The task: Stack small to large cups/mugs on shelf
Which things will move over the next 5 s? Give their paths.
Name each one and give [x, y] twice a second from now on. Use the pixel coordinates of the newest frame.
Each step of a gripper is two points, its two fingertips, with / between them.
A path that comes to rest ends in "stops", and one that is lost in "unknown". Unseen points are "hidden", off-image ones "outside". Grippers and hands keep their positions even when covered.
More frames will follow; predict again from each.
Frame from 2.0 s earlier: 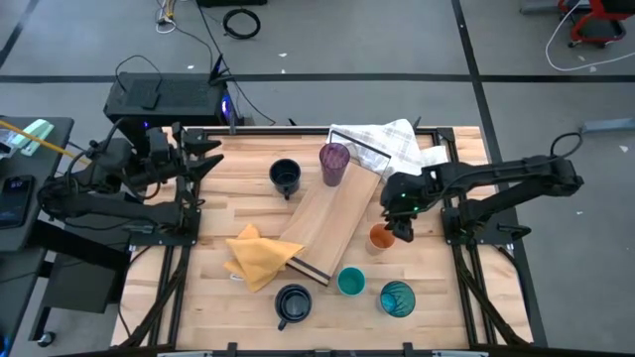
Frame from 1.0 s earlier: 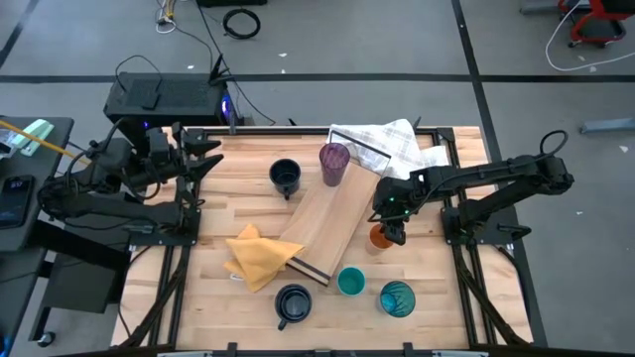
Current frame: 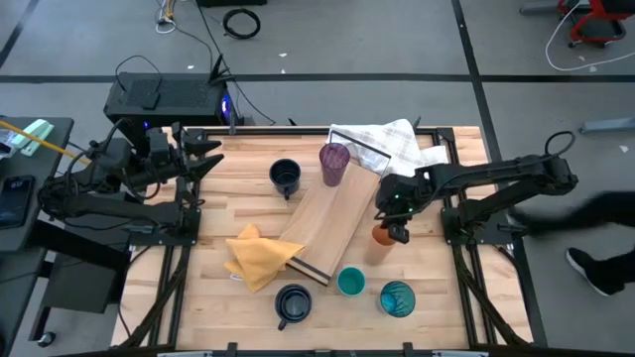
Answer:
small orange cup: [380, 245] [366, 219] [350, 213] [341, 215] [327, 211] [320, 205] [327, 208] [328, 207] [322, 202] [321, 199] [326, 199]
robot's right gripper: [381, 228]/[381, 227] [366, 196]/[366, 196] [339, 193]/[339, 193] [338, 208]/[338, 208] [322, 198]/[322, 198] [316, 191]/[316, 191] [322, 198]/[322, 198] [324, 199]/[324, 199] [317, 189]/[317, 189] [315, 188]/[315, 188] [322, 188]/[322, 188]

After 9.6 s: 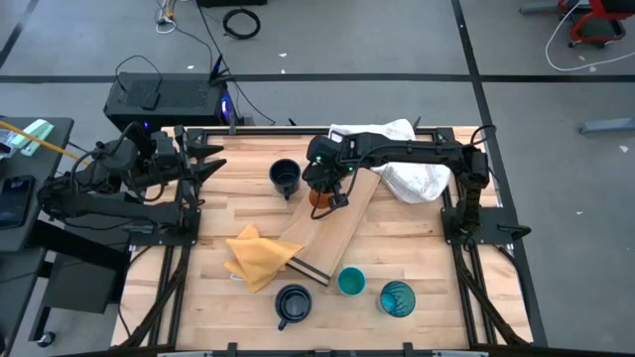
robot's left gripper: [225, 148]/[228, 160] [225, 148]/[228, 160] [225, 148]/[228, 160] [225, 148]/[228, 160] [225, 148]/[228, 160] [225, 148]/[228, 160] [228, 157]/[228, 169] [228, 169]/[226, 182] [228, 173]/[225, 186] [226, 181]/[221, 194] [248, 234]/[238, 247]
robot's right gripper: [316, 190]/[314, 184] [313, 188]/[311, 183] [314, 186]/[313, 181] [315, 185]/[313, 179] [332, 199]/[329, 191] [350, 225]/[347, 217] [357, 266]/[355, 257] [296, 304]/[295, 294] [289, 327]/[288, 318] [292, 323]/[292, 314] [330, 215]/[333, 208]

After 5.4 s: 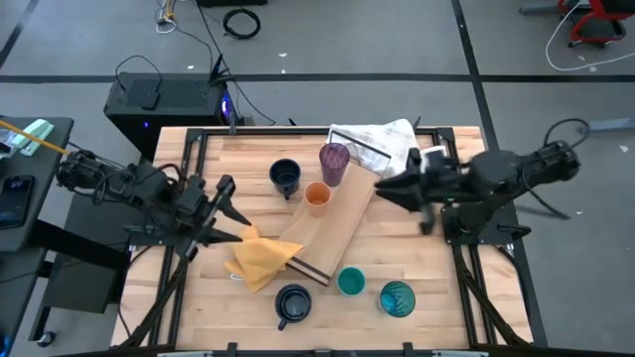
robot's left gripper: [250, 225]/[242, 240] [282, 244]/[277, 257] [277, 265]/[277, 278] [277, 286]/[280, 299] [284, 290]/[286, 303] [284, 309]/[284, 322] [286, 314]/[285, 327] [284, 312]/[282, 325] [285, 308]/[282, 320] [286, 306]/[282, 317] [283, 311]/[283, 313]
robot's right gripper: [376, 190]/[375, 184] [409, 184]/[407, 180] [420, 178]/[418, 173] [419, 177]/[417, 173] [416, 177]/[414, 173] [418, 190]/[415, 185] stops

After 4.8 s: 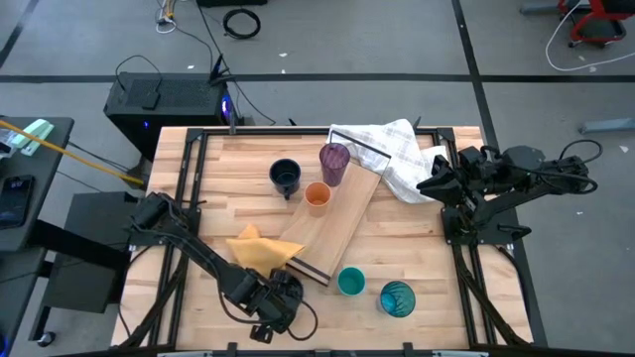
wide dark blue mug: [286, 295] [287, 295] [295, 295] [303, 296] [322, 280] [335, 254] [332, 232] [316, 226] [302, 221] [306, 210] [309, 220]
robot's left gripper: [284, 310]/[283, 313] [283, 317]/[283, 318] [288, 318]/[288, 320] [298, 318]/[298, 320] [316, 300]/[316, 302] [335, 273]/[335, 275] [319, 235]/[319, 237] [302, 237]/[301, 238] [304, 233]/[304, 235] [307, 220]/[308, 221] [307, 229]/[308, 230]

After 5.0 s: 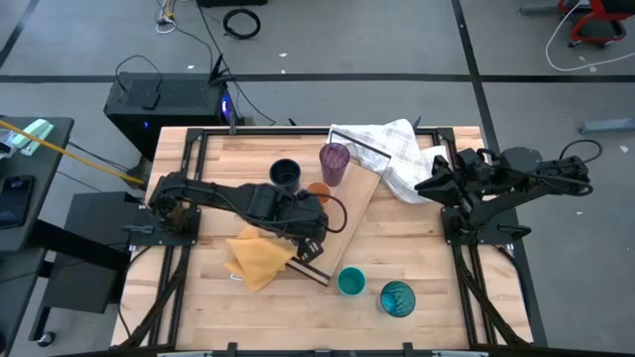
wide dark blue mug: [309, 220] [313, 225] [317, 229] [320, 231] [323, 233] [324, 234] [326, 237] [326, 238] stops
robot's left gripper: [307, 229]/[308, 230] [307, 228]/[308, 229] [308, 235]/[309, 236] [309, 236]/[310, 238] [312, 240]/[313, 242] [314, 241]/[315, 242] [317, 245]/[318, 246] stops

